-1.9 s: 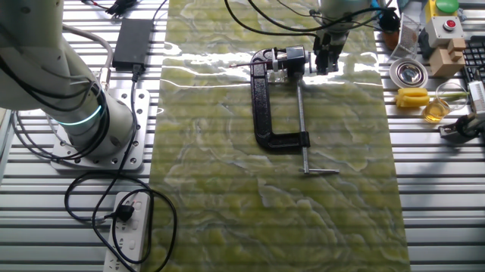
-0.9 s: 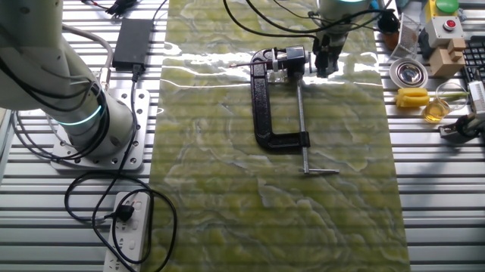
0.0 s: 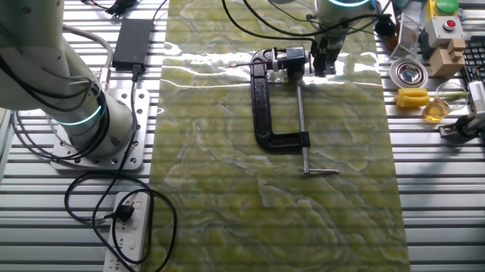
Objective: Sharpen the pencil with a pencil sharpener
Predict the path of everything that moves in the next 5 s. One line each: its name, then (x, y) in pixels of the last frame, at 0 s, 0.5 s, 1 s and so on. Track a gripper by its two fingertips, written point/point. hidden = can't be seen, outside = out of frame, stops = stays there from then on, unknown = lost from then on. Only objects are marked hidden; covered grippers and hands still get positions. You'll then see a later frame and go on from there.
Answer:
black robot gripper: (319, 73)/(320, 76) (320, 72)/(320, 76) (320, 71)/(321, 75) (320, 68)/(321, 72) (321, 64)/(321, 67) (322, 57)/(322, 60) (323, 49)/(323, 53) (322, 47)/(323, 51) (323, 46)/(324, 51) stops

